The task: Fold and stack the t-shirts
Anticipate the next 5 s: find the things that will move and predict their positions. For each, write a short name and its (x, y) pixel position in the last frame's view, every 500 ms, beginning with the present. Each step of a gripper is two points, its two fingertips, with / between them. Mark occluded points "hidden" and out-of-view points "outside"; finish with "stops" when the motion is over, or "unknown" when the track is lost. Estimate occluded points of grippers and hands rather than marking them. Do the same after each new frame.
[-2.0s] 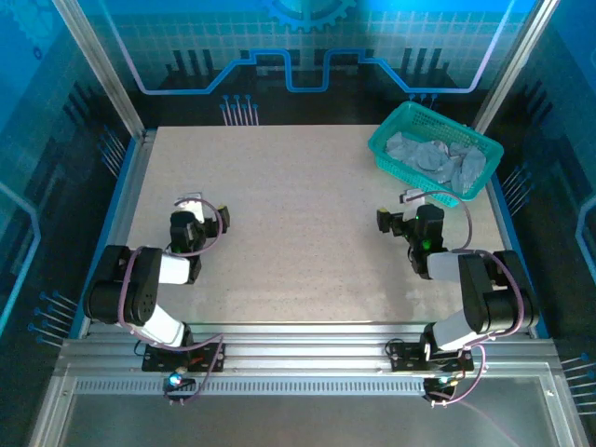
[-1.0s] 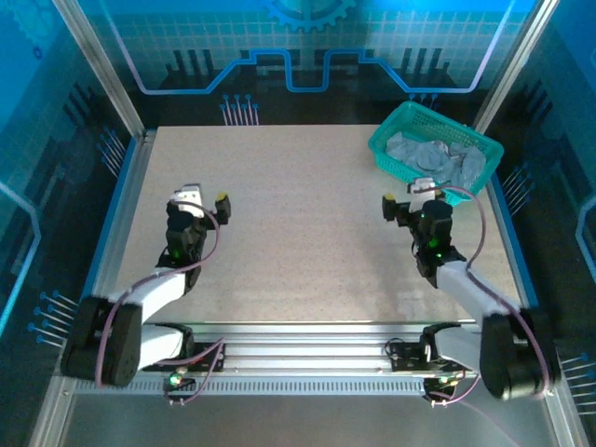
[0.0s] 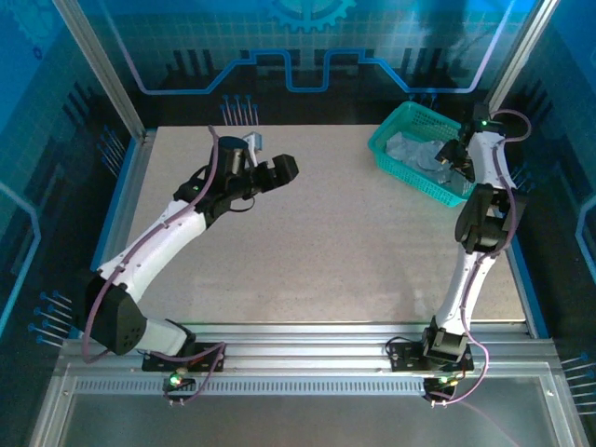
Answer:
light blue t-shirt: (436, 161) (435, 161) (432, 127) (328, 160) (291, 209) (284, 219) (284, 219) (289, 213) (290, 211) stops
robot's left gripper: (270, 177)/(295, 167) (277, 176)/(300, 166) (272, 176)/(294, 166) (218, 185)/(248, 171) (224, 221)/(252, 209) (243, 258)/(273, 259) (244, 256)/(246, 257) (238, 229)/(239, 229) (227, 225)/(228, 225) (222, 224)/(223, 224) (201, 180)/(202, 180)
robot's right gripper: (444, 163)/(464, 177) (446, 171)/(447, 171) (443, 74)/(444, 74) (303, 110)/(303, 110) (287, 203)/(308, 203) (359, 213)/(380, 218) (358, 204)/(370, 207) (367, 201)/(367, 201) (360, 207)/(377, 214) (364, 201)/(365, 201) (380, 142)/(381, 142)

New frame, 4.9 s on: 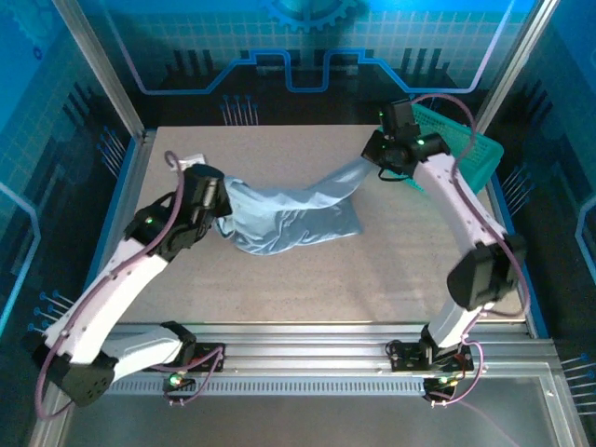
light blue t-shirt: (291, 210) (284, 192) (278, 189) (275, 195) (277, 196) (277, 196) (277, 194) (287, 196) stops
robot's left gripper: (212, 191)/(213, 191) (170, 158)/(171, 157) (184, 114)/(192, 110) (181, 199)/(200, 185) (186, 276)/(206, 261) (186, 270)/(201, 257) (188, 266)/(198, 258) (191, 260)/(207, 247) (215, 277)/(223, 272) (208, 259)/(209, 258) (203, 258)/(204, 258)
robot's right gripper: (375, 154)/(376, 154) (416, 126)/(417, 126) (351, 83)/(358, 87) (335, 165)/(352, 171) (346, 240)/(363, 248) (355, 251)/(370, 260) (360, 258)/(361, 259) (384, 240)/(384, 240) (388, 236)/(388, 236) (388, 235)/(389, 235) (397, 226)/(397, 227)

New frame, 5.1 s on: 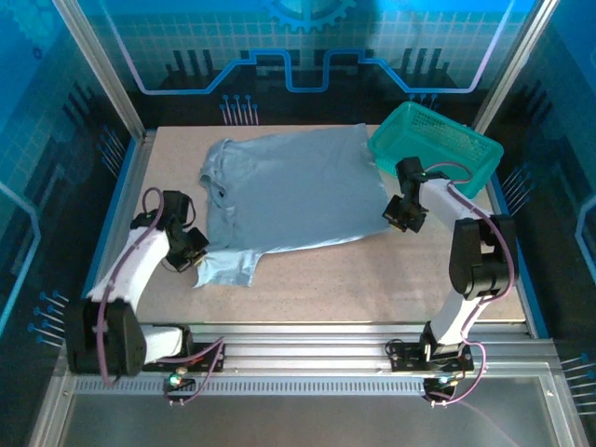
light blue t-shirt: (290, 197) (287, 199) (287, 199) (282, 179) (265, 169) (256, 196) (256, 156) (254, 108) (260, 174) (267, 203) (275, 208)
robot's left gripper: (200, 257)/(200, 257) (178, 264)/(196, 251) (193, 280)/(208, 269) (201, 237)/(201, 237) (139, 146)/(139, 145) (70, 83)/(70, 83) (139, 53)/(139, 53) (90, 18)/(90, 18) (212, 260)/(212, 260) (226, 286)/(226, 285) (228, 285)/(228, 285)
robot's right gripper: (396, 226)/(396, 226) (388, 225)/(388, 225) (387, 226)/(387, 226) (383, 215)/(384, 215) (390, 142)/(391, 142) (427, 116)/(427, 116) (374, 80)/(374, 80) (409, 30)/(409, 30) (363, 199)/(364, 199) (390, 233)/(391, 233) (402, 264)/(402, 265)

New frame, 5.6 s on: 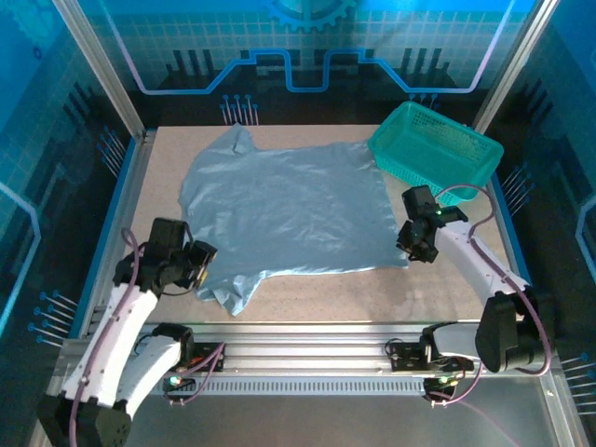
light blue t-shirt: (285, 214) (281, 210) (276, 203) (276, 203) (275, 203) (274, 204) (275, 218) (278, 228) (279, 222) (278, 210) (278, 209)
robot's left gripper: (205, 271)/(213, 256) (200, 266)/(206, 256) (184, 227)/(194, 213) (194, 292)/(202, 278) (202, 290)/(202, 289) (194, 286)/(195, 285) (183, 302)/(183, 301) (183, 304)/(183, 304) (194, 230)/(195, 230) (195, 212)/(195, 211) (189, 211)/(189, 211)
robot's right gripper: (406, 246)/(416, 252) (370, 240)/(378, 244) (357, 221)/(365, 224) (369, 224)/(383, 229) (388, 253)/(399, 260) (384, 252)/(390, 257) (391, 264)/(392, 265) (403, 287)/(403, 287) (399, 255)/(399, 255) (396, 239)/(397, 239) (394, 233)/(395, 233)

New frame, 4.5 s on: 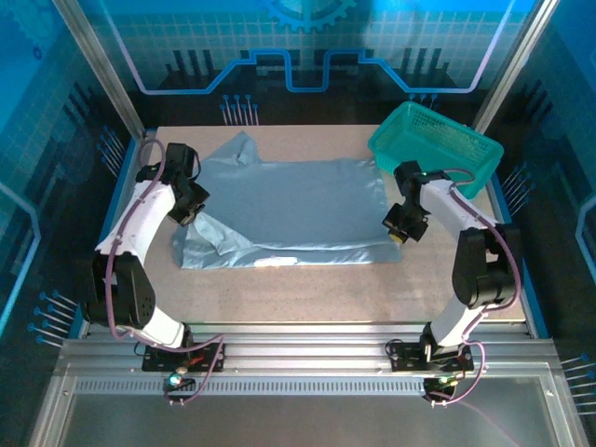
light blue t-shirt: (278, 210) (278, 209) (278, 207) (278, 206) (278, 206) (278, 206) (278, 206) (278, 207) (278, 215) (279, 228) (279, 230)
robot's left gripper: (195, 212)/(195, 211) (189, 211)/(189, 211) (189, 203)/(190, 203) (191, 198)/(191, 198) (176, 219)/(192, 205) (176, 271)/(182, 257) (178, 266)/(180, 258) (174, 263)/(174, 263) (169, 269)/(169, 269) (165, 288)/(169, 277) (211, 274)/(220, 255)
robot's right gripper: (396, 239)/(397, 239) (394, 233)/(395, 233) (393, 224)/(393, 225) (390, 221)/(391, 222) (384, 213)/(401, 222) (383, 251)/(398, 261) (385, 246)/(398, 257) (390, 251)/(391, 252) (394, 260)/(395, 260) (397, 274)/(407, 280) (376, 246)/(394, 257)

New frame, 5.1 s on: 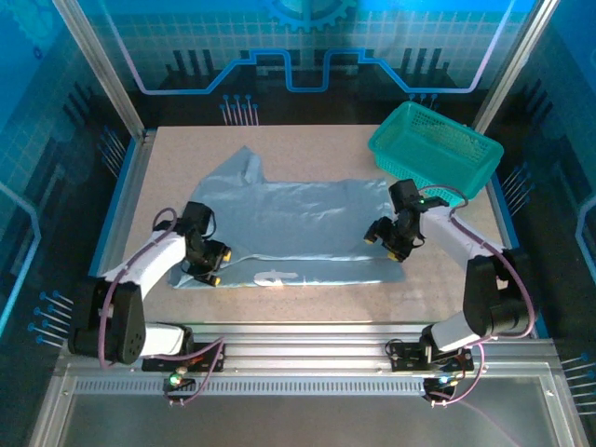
robot's left gripper: (217, 278)/(226, 261) (224, 264)/(228, 256) (227, 248)/(227, 248) (255, 216)/(255, 216) (240, 219)/(254, 214) (251, 270)/(252, 269) (287, 252)/(287, 252) (313, 254)/(313, 254) (306, 247)/(307, 247) (269, 240)/(270, 240) (212, 274)/(213, 273)
robot's right gripper: (370, 242)/(388, 254) (359, 237)/(375, 250) (360, 238)/(373, 248) (358, 222)/(372, 232) (365, 239)/(378, 248) (367, 256)/(371, 259) (366, 236)/(372, 240) (375, 227)/(382, 232) (383, 247)/(386, 249) (383, 233)/(392, 240) (380, 236)/(392, 242)

